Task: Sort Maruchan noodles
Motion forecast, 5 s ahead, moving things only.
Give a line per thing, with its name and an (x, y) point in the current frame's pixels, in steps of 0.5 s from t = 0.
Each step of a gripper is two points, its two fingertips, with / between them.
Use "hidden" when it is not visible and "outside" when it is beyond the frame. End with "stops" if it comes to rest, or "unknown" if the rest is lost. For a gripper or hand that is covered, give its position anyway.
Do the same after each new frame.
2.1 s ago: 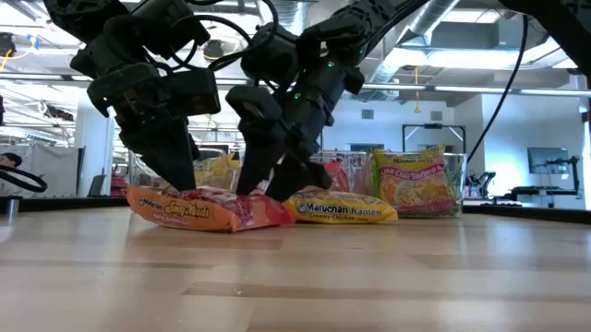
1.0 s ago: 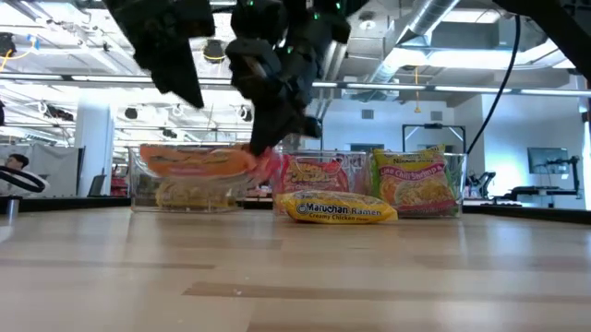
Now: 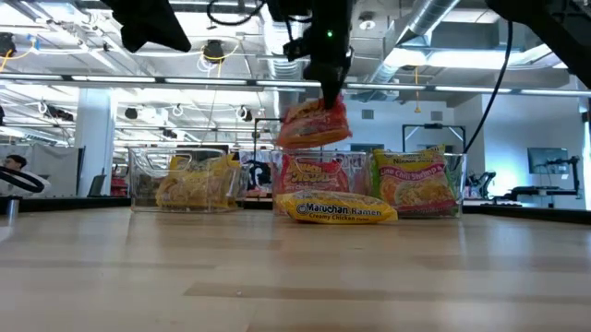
orange-red Maruchan Saucy Noods packet: (313, 125) (322, 153) (317, 172) (319, 180) stops
robot's left gripper: (191, 46)/(191, 46) (190, 51)/(190, 51) (190, 51)/(190, 51) (190, 51)/(190, 51) (191, 51)/(191, 51) (192, 40)/(192, 40) (180, 20)/(180, 20) (175, 15)/(175, 15) (173, 17)/(173, 17) stops
robot's right gripper: (327, 107)/(327, 107) (336, 129)/(336, 129) (328, 144)/(328, 144) (340, 157)/(340, 155) (345, 141)/(345, 139) (332, 95)/(335, 96) (338, 32)/(342, 41) outside (448, 3)/(453, 29) (462, 107)/(459, 113) (499, 135)/(503, 140)

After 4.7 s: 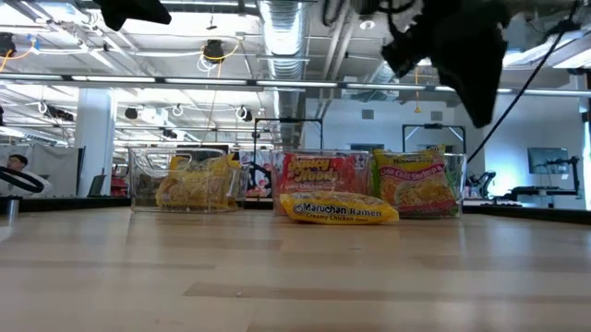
yellow Maruchan creamy chicken ramen packet: (339, 207) (339, 207) (339, 207) (339, 207) (339, 207) (343, 207) (348, 207) (341, 206) (329, 203) (297, 169) (250, 96)
robot's left gripper: (172, 20)/(172, 20) (172, 20)/(172, 20) (172, 19)/(172, 19) (172, 20)/(172, 20) (172, 20)/(172, 20) (172, 20)/(172, 20) (172, 20)/(172, 20) (172, 20)/(172, 20) (172, 20)/(172, 20) (172, 23)/(173, 17) (169, 32)/(177, 14)
robot's right gripper: (485, 121)/(480, 123) (467, 134)/(479, 148) (382, 126)/(393, 148) (318, 137)/(342, 157) (328, 172)/(360, 184) (324, 184)/(356, 193) (332, 202)/(363, 208) (341, 207)/(359, 211) (336, 199)/(337, 199) (297, 148)/(297, 148) (256, 82)/(257, 82)

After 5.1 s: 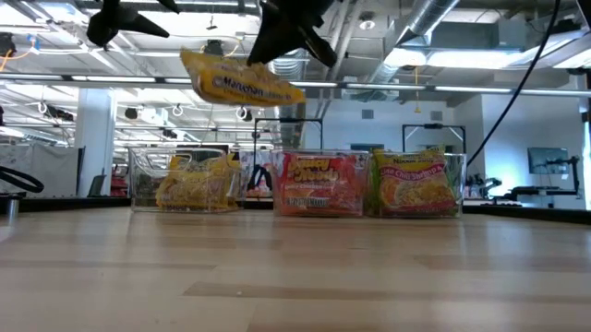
yellow Maruchan creamy chicken ramen packet: (240, 80) (237, 65) (235, 62) (239, 63) (242, 65) (244, 68) (233, 77) (212, 81) (189, 82) (183, 117) (185, 138)
robot's left gripper: (171, 33)/(180, 13) (191, 41)/(200, 19) (208, 59)/(218, 37) (225, 68)/(235, 44) (232, 68)/(237, 54) (236, 62)/(237, 57) (229, 69)/(230, 69) (204, 67)/(204, 67) (186, 62)/(186, 62) (183, 100)/(183, 100) (178, 130)/(178, 130)
robot's right gripper: (251, 67)/(251, 68) (248, 52)/(248, 52) (247, 48)/(247, 48) (248, 49)/(249, 49) (250, 52)/(251, 52) (252, 53)/(255, 57) (261, 50)/(269, 61) (284, 61)/(290, 68) (285, 63)/(292, 70) (285, 64)/(292, 70) (283, 59)/(289, 67)

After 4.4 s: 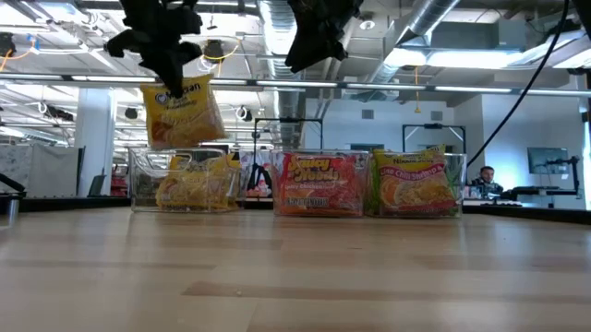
yellow Maruchan creamy chicken ramen packet: (183, 113) (185, 134) (187, 155) (189, 173) (189, 177) (185, 182) stops
robot's left gripper: (183, 94)/(183, 94) (178, 124)/(178, 124) (183, 152)/(183, 152) (194, 151)/(194, 151) (198, 154)/(193, 156) (194, 162)/(190, 164) (208, 128)/(207, 127) (209, 51)/(209, 47) (178, 28)/(177, 22) (156, 58)/(153, 53) (148, 81)/(145, 76)
robot's right gripper: (285, 64)/(292, 70) (283, 60)/(290, 68) (281, 56)/(287, 64) (281, 55)/(287, 63) (281, 55)/(287, 64) (281, 56)/(287, 64) (281, 56)/(287, 64) (288, 59)/(293, 69) (290, 39)/(294, 50) (287, 1)/(291, 17) outside

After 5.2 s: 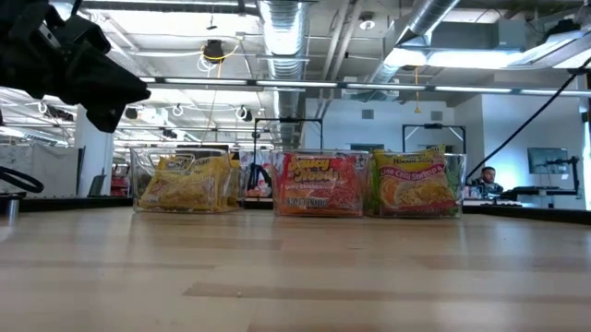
robot's right gripper: outside outside (422, 24)/(418, 39) (448, 73)/(443, 87) (466, 84)/(460, 97) (467, 106)/(463, 118) stops

